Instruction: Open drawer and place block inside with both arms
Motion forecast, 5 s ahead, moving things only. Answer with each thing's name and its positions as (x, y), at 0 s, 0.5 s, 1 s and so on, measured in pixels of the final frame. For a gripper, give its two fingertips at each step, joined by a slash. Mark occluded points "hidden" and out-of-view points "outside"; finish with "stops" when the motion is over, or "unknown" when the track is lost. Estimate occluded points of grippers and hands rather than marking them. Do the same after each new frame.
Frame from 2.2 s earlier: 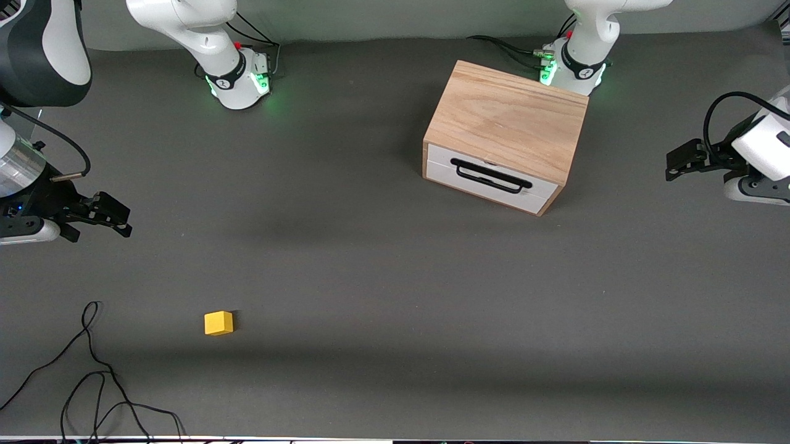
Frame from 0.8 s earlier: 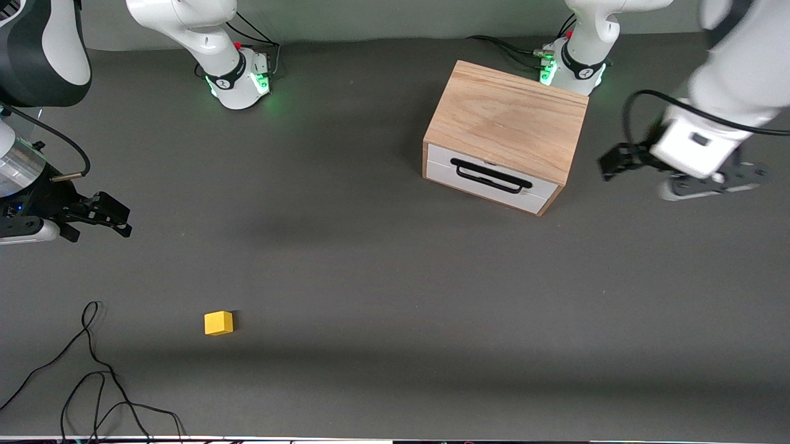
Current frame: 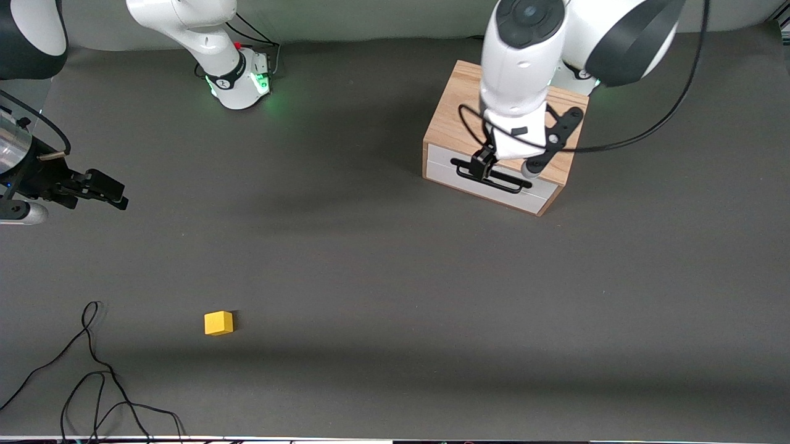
white-fronted wooden drawer with black handle: (501, 150) (501, 150) (501, 150) (501, 150) (501, 150) (501, 150) (500, 153) (499, 155) (493, 168) (489, 179) (485, 190)
robot's left gripper: (485, 174)/(513, 140) (478, 180)/(497, 142) (472, 197)/(489, 161) (472, 207)/(488, 173) (477, 209)/(492, 176) (477, 213)/(492, 181) (476, 214)/(491, 182) (473, 222)/(487, 191) (467, 238)/(481, 206) (463, 250)/(477, 217) (461, 261)/(475, 229)
robot's right gripper: (78, 205)/(124, 206) (85, 210)/(131, 210) (86, 214)/(132, 213) (108, 250)/(151, 249) (121, 275)/(164, 274) (134, 284)/(174, 279) (147, 291)/(185, 286) (168, 311)/(204, 306) (185, 320)/(219, 315) (193, 325)/(226, 319) (196, 325)/(229, 320)

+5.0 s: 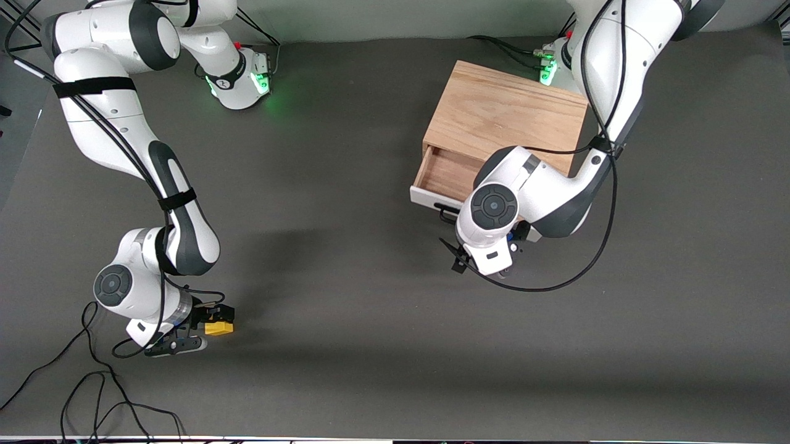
yellow block: (219, 323) (217, 324) (215, 325) (195, 310) (201, 284) (252, 247) (361, 219) (424, 201) (447, 187) (448, 179) (447, 179)
white-fronted wooden drawer with black handle: (485, 190) (481, 198) (476, 206) stops
robot's left gripper: (461, 261)/(475, 228) (457, 270)/(471, 238) (450, 280)/(465, 248) (456, 302)/(469, 266) (552, 283)/(572, 244) (641, 233)/(678, 207) (669, 194)/(719, 189) (672, 188)/(725, 186) (676, 190)/(730, 189) stops
robot's right gripper: (196, 325)/(229, 320) (202, 325)/(226, 321) (204, 328)/(223, 325) (184, 317)/(206, 314) (164, 286)/(187, 281) (240, 244)/(266, 243) (355, 210)/(380, 214) (418, 198)/(441, 203) (436, 182)/(457, 188) (437, 176)/(457, 181) (432, 177)/(461, 186)

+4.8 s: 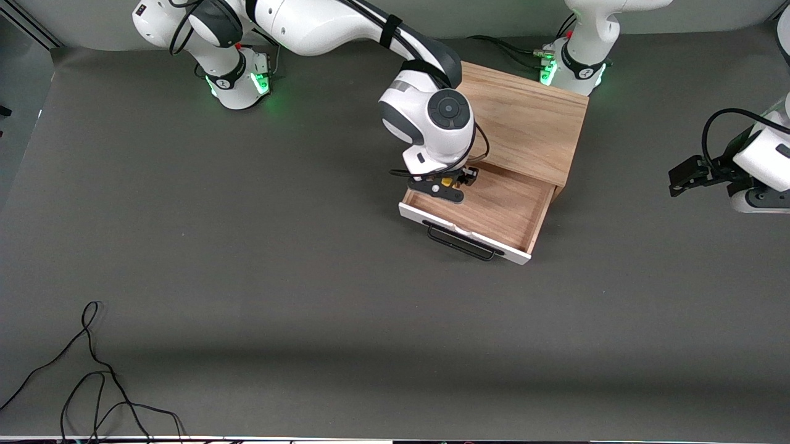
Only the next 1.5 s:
robot's right gripper: (435, 177)/(457, 184) (432, 169)/(469, 179) (377, 163)/(419, 175) (210, 202)/(253, 210)

